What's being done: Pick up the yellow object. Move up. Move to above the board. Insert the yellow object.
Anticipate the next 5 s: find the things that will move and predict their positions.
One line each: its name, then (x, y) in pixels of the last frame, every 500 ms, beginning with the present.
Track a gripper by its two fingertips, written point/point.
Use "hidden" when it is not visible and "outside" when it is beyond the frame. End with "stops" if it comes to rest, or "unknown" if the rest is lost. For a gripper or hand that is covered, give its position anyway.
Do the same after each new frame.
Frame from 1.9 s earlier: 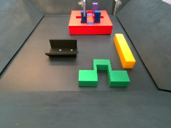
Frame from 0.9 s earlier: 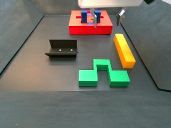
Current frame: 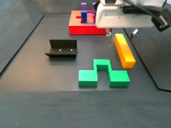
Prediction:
yellow bar: (124, 51) (124, 51) (124, 51) (127, 51) (127, 50) (128, 47) (129, 43) (130, 40) hidden hidden hidden
gripper: (109, 41)/(129, 42) (111, 47)/(130, 47) (115, 49)/(134, 49) (120, 50)/(129, 50) (120, 50)/(129, 51) (120, 50)/(128, 51) (119, 49)/(128, 49) (124, 31)/(134, 31) outside outside outside

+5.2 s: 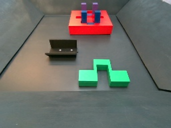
yellow bar: hidden hidden hidden (87, 2) (90, 6) (90, 6) (92, 5) (92, 3) (91, 4) (91, 6) (91, 6)
gripper: outside outside outside (82, 0)/outside (86, 5)/(92, 5) (86, 6)/(93, 5) (89, 3)/(96, 3) (87, 2)/(94, 2) (87, 4)/(94, 4) stops

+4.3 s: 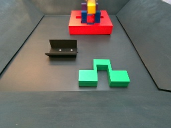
yellow bar: (91, 6) (91, 6) (91, 6) (91, 5) (90, 5) (89, 5) (89, 6) (89, 7) (90, 9) (90, 12) (90, 13)
gripper: (87, 5)/(94, 5) (87, 5)/(94, 5) (86, 5)/(92, 5) (87, 5)/(94, 5) (87, 4)/(93, 4) (86, 5)/(92, 5) (87, 5)/(93, 5) (86, 7)/(92, 6) (86, 9)/(92, 9) (87, 12)/(93, 12) (87, 15)/(93, 15)

